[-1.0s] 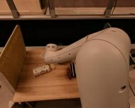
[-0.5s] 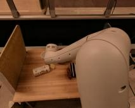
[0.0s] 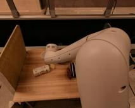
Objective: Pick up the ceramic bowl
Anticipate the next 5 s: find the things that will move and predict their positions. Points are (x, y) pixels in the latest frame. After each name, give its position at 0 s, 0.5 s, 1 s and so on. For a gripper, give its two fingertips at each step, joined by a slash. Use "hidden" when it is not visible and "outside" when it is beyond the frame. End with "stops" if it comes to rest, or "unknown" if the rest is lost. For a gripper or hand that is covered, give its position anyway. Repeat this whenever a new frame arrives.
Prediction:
robot's right gripper: (53, 67)/(60, 55) (53, 67)/(60, 55) (53, 66)/(60, 54) (57, 60)/(65, 50) (61, 55)/(71, 47) (61, 54)/(72, 47) (70, 56)/(81, 53) (67, 58)/(78, 56) (67, 56)/(79, 55) (64, 57)/(74, 54) (62, 58)/(73, 56)

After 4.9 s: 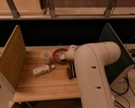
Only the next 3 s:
red-brown ceramic bowl: (62, 56) (60, 56) (58, 58) (58, 60) (60, 59) stops
blue sponge: (62, 58) (60, 58) (58, 59) (58, 61) (61, 61) (59, 61) (59, 61)
clear plastic cup: (46, 57) (46, 57) (45, 57) (43, 58) stops
robot's right gripper: (62, 58)/(72, 55) (65, 58)/(72, 56) (66, 58)/(68, 57) (66, 58)/(67, 58) (68, 55)/(69, 55) stops

